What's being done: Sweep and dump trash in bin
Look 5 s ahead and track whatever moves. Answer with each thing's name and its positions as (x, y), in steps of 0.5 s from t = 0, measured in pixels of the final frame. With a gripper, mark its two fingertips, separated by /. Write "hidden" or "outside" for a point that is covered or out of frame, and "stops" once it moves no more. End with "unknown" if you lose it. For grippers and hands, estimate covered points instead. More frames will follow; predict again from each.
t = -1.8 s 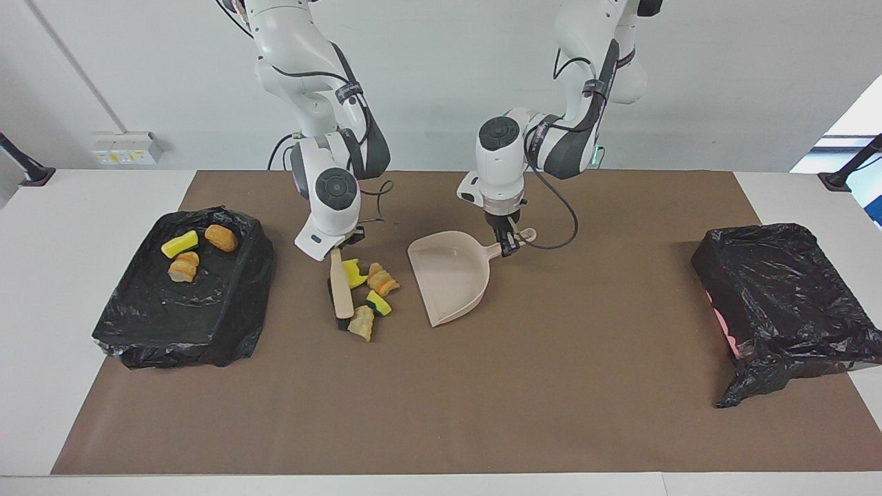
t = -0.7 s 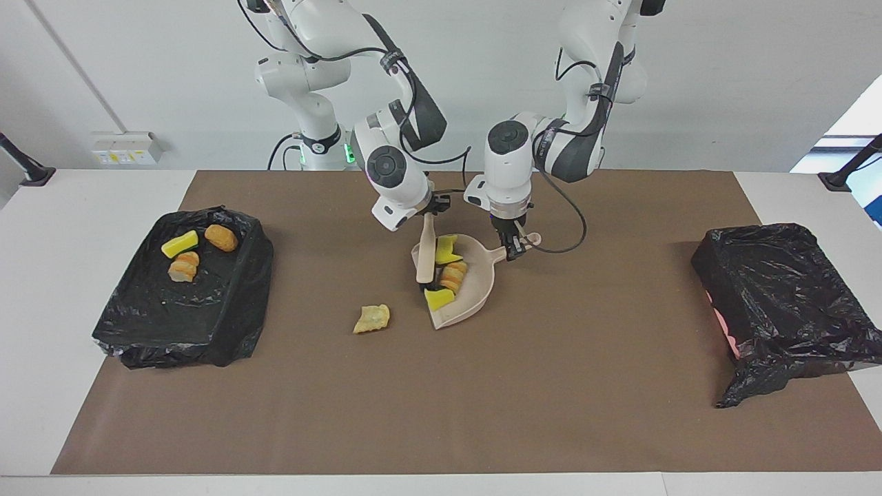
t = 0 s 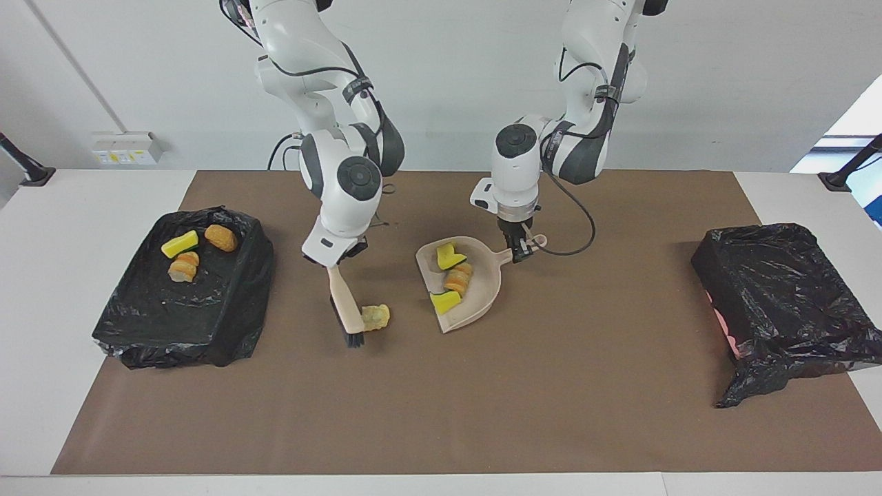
beige hand brush: (345, 302) (390, 292) (409, 280) (420, 267) (397, 242) (415, 203) (429, 196) (438, 198) stops
beige dustpan: (463, 278) (465, 278) (468, 278) (470, 277) (475, 276) (509, 280) (556, 280) (674, 279) (819, 277) (830, 271) (857, 252)
notched yellow sponge piece: (449, 256) (452, 256) (455, 255) (459, 253) (465, 251) (497, 254) (542, 253) (653, 250) (790, 249) (785, 249) (761, 247)
orange croissant piece: (458, 278) (460, 278) (466, 276) (473, 274) (478, 273) (510, 277) (559, 278) (678, 275) (824, 272) (810, 277) (757, 296)
yellow and green sponge piece: (445, 300) (449, 300) (451, 298) (454, 296) (457, 294) (490, 300) (541, 302) (667, 301) (818, 299) (812, 298) (787, 299)
pale bread piece: (373, 317) (410, 298) (433, 286) (452, 275) (454, 273) (484, 277) (533, 278) (652, 277) (796, 277) (793, 276) (777, 274)
robot's left gripper: (512, 253)/(517, 263) (515, 253)/(520, 263) (516, 252)/(522, 262) (520, 254)/(525, 263) (534, 258)/(539, 268) (589, 261)/(594, 272) (706, 245)/(716, 257) (826, 238)/(841, 248) outside outside outside
robot's right gripper: (326, 278)/(336, 275) (363, 259)/(374, 257) (417, 233)/(427, 231) (411, 228)/(421, 226) (392, 185)/(404, 185) (420, 162)/(430, 162) (437, 168)/(447, 169) (442, 172)/(451, 173) (440, 173)/(455, 174) (430, 186)/(463, 188) (389, 217)/(427, 222)

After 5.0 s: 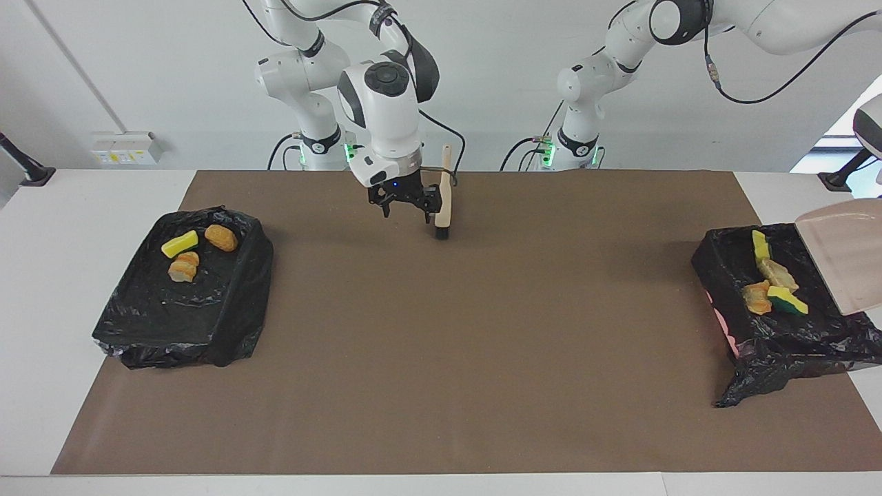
beige dustpan: (857, 252) (841, 247) (780, 271) (702, 288) (580, 311) (489, 331) (465, 342) (449, 345) stops
yellow and green sponge piece: (787, 299) (783, 316) hidden (783, 317) stops
robot's left gripper: outside outside (811, 232)/(825, 244) (666, 239)/(681, 247) (545, 242)/(560, 246) (479, 274)/(493, 275) (456, 288)/(470, 289) (444, 289)/(457, 290) (439, 290)/(474, 292) (497, 273)/(540, 275) (583, 221)/(630, 228)
robot's right gripper: (388, 217)/(426, 223) (350, 211)/(393, 218) (291, 191)/(338, 198) (272, 188)/(318, 197) (229, 165)/(279, 174) (187, 162)/(238, 167) stops

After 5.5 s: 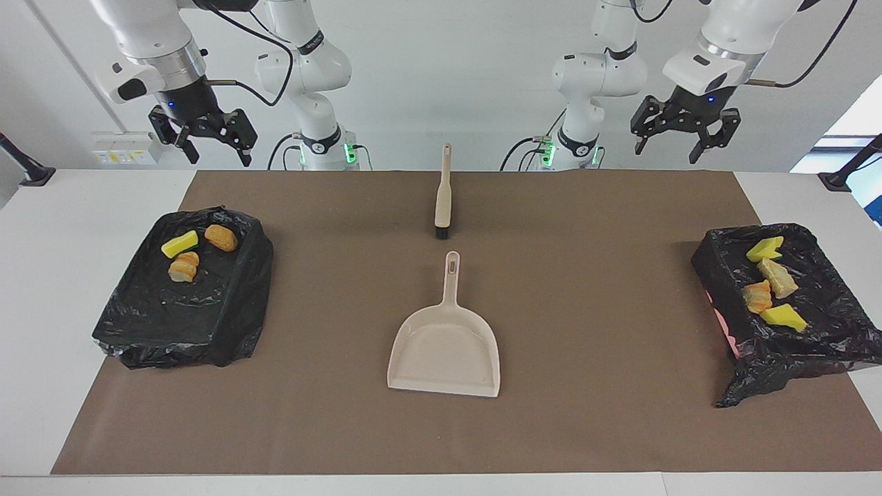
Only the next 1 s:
robot's left gripper: (646, 149)/(697, 158) (668, 157)/(720, 165) (669, 151)/(721, 159)

